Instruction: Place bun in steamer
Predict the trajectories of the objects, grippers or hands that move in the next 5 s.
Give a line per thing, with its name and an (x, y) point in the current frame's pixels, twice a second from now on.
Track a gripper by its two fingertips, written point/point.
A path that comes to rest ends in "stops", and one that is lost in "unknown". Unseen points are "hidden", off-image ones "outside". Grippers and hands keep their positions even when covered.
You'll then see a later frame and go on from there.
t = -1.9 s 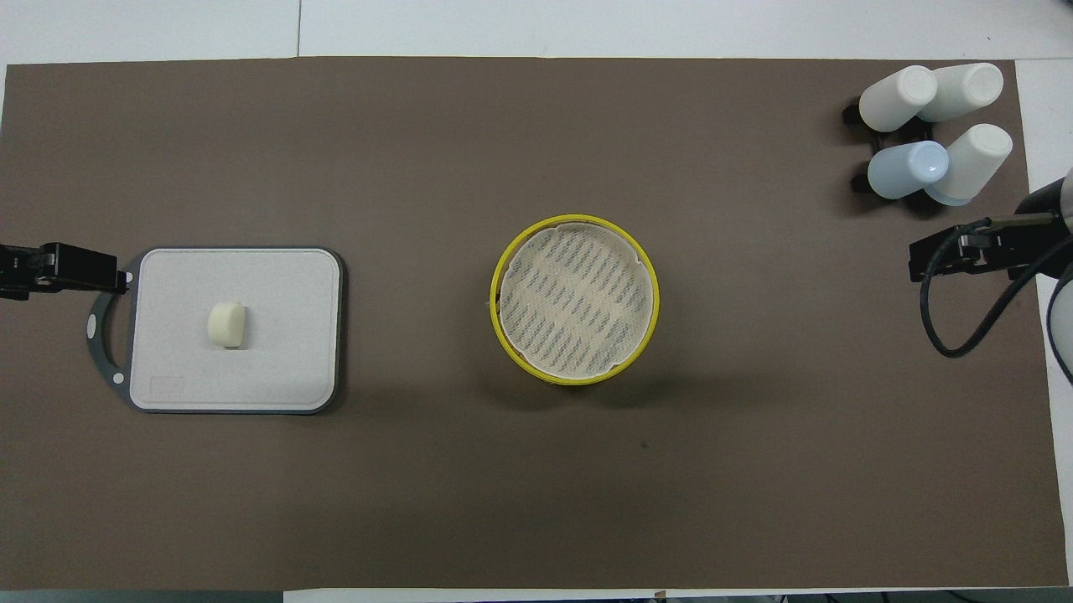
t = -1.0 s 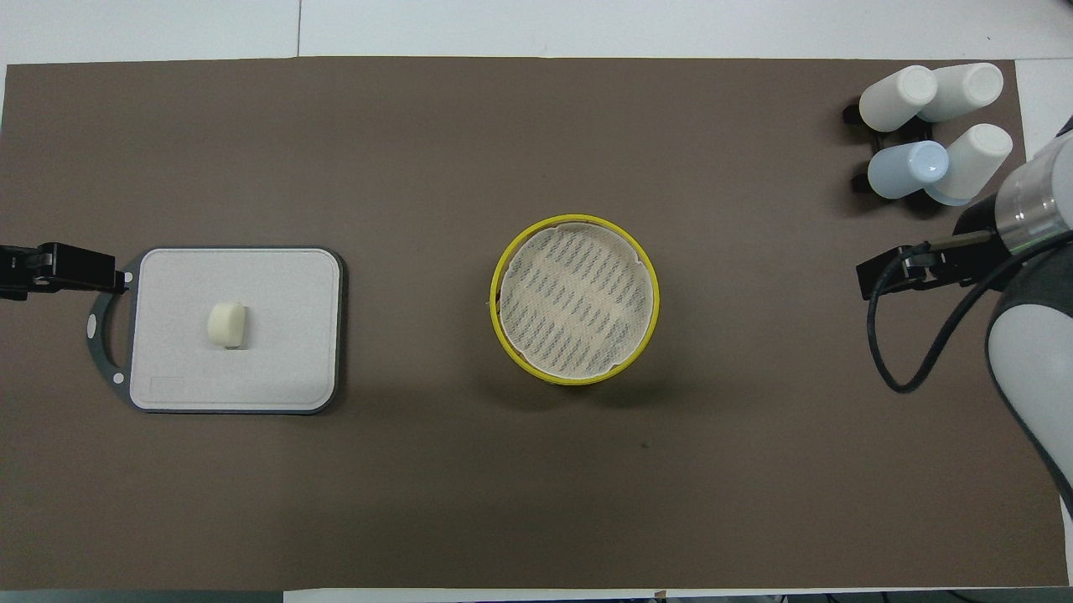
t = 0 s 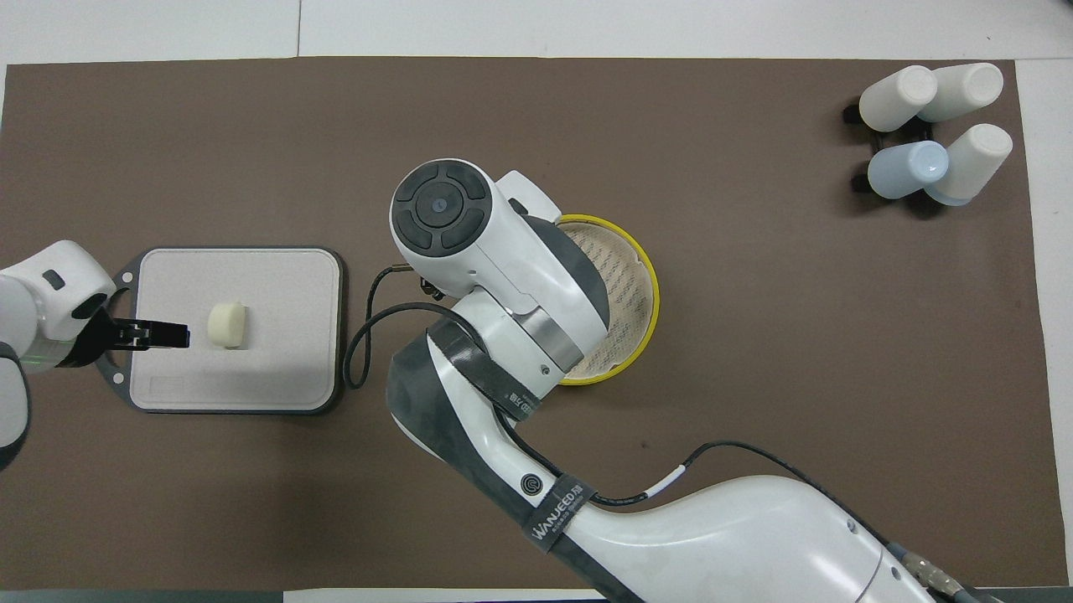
white bun: (226, 325) (226, 325) (226, 325) (230, 314) (271, 272) hidden hidden hidden (558, 305) hidden hidden
yellow-rimmed woven steamer lid: (575, 300) (575, 300) (575, 300) (594, 292) (693, 256) (818, 225) (858, 212) (853, 211) (794, 214) (670, 247) (596, 273)
robot's left gripper: (181, 336)/(113, 338) (243, 331)/(183, 329) (236, 327)/(200, 325) (228, 323)/(206, 322) (262, 275)/(239, 279) (459, 246)/(436, 255) (563, 304)/(543, 309) (569, 297)/(525, 308) (429, 255)/(360, 283) (207, 249)/(127, 273) (157, 272)/(74, 283)
robot's right gripper: (530, 286)/(462, 287) (516, 318)/(466, 322) (508, 324)/(483, 326) (500, 319)/(494, 320) (588, 285)/(581, 287) (729, 254)/(722, 256) (775, 258)/(768, 261) (773, 260)/(766, 263) (721, 241)/(715, 243) (527, 296)/(521, 299) (521, 297)/(514, 299)

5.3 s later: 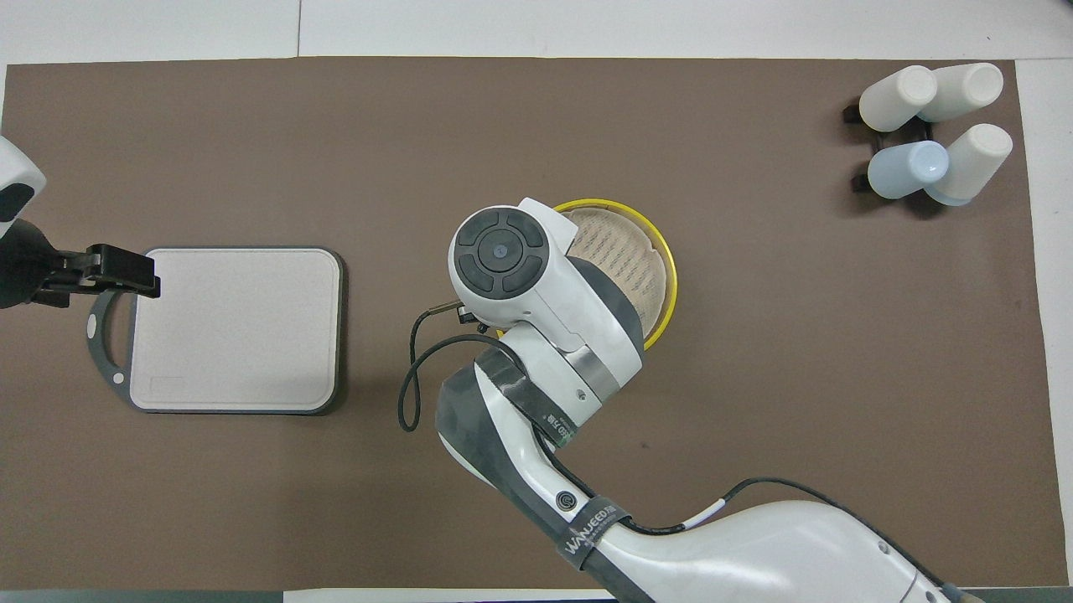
yellow-rimmed woven steamer lid: (592, 283) (577, 296) stops
robot's left gripper: (149, 286)/(63, 297) (145, 275)/(58, 286) (124, 277)/(33, 287) (115, 292)/(22, 302) stops
robot's right gripper: (517, 305)/(511, 307) (500, 317)/(493, 318) (499, 318)/(493, 319) (515, 315)/(481, 322) (547, 297)/(482, 308) (777, 256)/(698, 257) (945, 277)/(856, 275) (985, 281)/(897, 283) (1029, 275)/(943, 275) (1071, 266)/(982, 263) outside/(987, 251)

